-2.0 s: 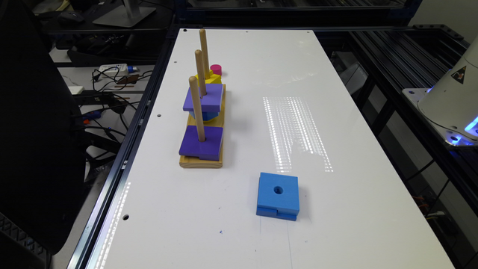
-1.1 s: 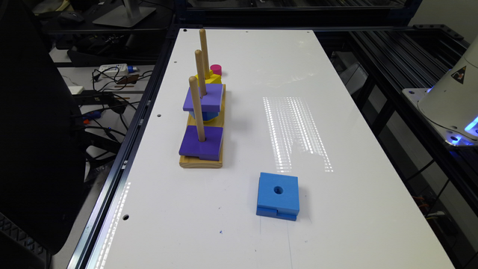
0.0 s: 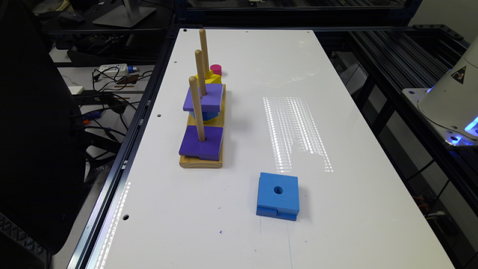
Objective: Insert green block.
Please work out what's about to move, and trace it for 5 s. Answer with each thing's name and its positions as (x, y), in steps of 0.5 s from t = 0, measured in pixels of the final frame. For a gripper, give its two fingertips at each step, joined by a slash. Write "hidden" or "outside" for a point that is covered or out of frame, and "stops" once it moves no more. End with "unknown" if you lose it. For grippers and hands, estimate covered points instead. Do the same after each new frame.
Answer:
green square block: hidden (240, 13) (226, 43) (212, 64) (209, 68) (206, 73) (205, 74) (205, 73) stops
white robot gripper: outside (238, 33)/(240, 12) (223, 64)/(226, 40) (211, 86)/(214, 61) (208, 91)/(212, 66) (205, 95)/(209, 70) (204, 96)/(208, 71) (203, 95)/(208, 70) stops

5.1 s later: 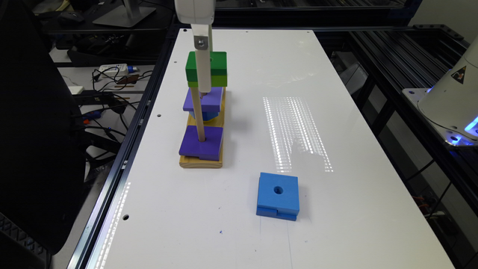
green square block: (207, 69) (211, 70) (214, 71) (217, 70) (217, 67) (217, 63) (216, 61) (208, 65) (207, 69) stops
white robot gripper: (205, 92)/(209, 66) (209, 92)/(213, 67) (213, 93)/(217, 68) (217, 93)/(220, 67) (216, 89)/(219, 64) (216, 86)/(219, 61) (214, 83)/(217, 59) (207, 86)/(210, 62) (205, 92)/(210, 67) stops

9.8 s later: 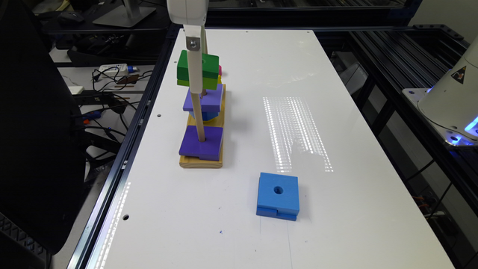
green square block: (198, 70) (197, 70) (191, 75) (191, 75) (192, 78) (193, 80) (193, 83) (193, 86) (193, 90) (194, 95) (194, 97)
white robot gripper: (196, 93)/(202, 68) (196, 93)/(202, 68) (190, 97)/(196, 72) (190, 97)/(196, 72) (191, 99)/(198, 75) (191, 102)/(198, 77) (191, 105)/(198, 80) (191, 108)/(198, 83) (192, 112)/(198, 87) (192, 116)/(199, 91) (193, 118)/(199, 93)

